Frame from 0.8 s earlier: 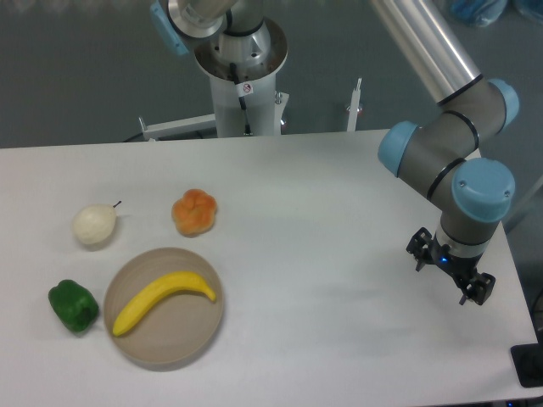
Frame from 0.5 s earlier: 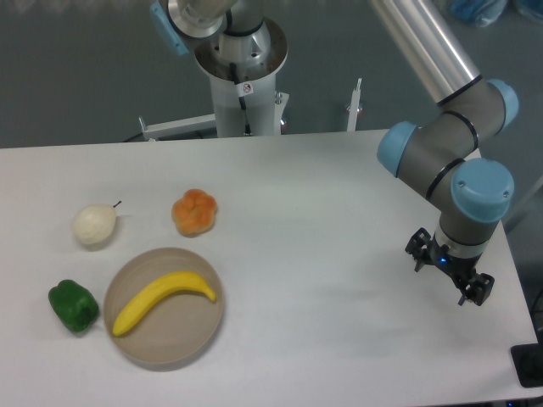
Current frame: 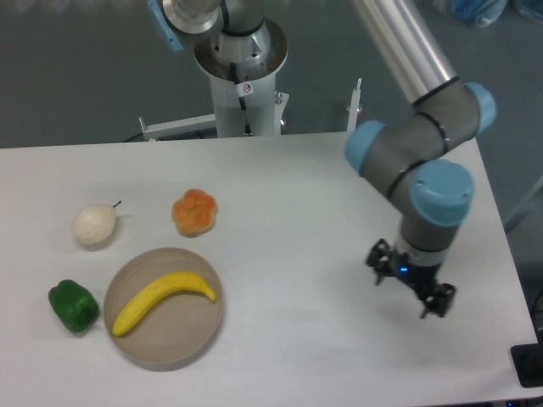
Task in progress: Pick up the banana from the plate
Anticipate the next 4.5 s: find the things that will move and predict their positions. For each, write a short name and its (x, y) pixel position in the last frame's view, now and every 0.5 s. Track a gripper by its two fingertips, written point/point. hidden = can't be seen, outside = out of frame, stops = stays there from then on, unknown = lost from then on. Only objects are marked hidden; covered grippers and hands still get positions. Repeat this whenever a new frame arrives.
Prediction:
yellow banana: (160, 293) (160, 293) (160, 293) (160, 293) (159, 293) (161, 291) (206, 291) (315, 288) (377, 284) (439, 279)
gripper: (426, 315)/(383, 285) (295, 326)/(259, 294) (196, 321)/(166, 287) (160, 302)/(134, 268) (157, 310)/(133, 279) (144, 297)/(144, 297) (178, 301)/(178, 301) (306, 300)/(306, 300) (402, 282)/(402, 282) (419, 286)/(419, 286)

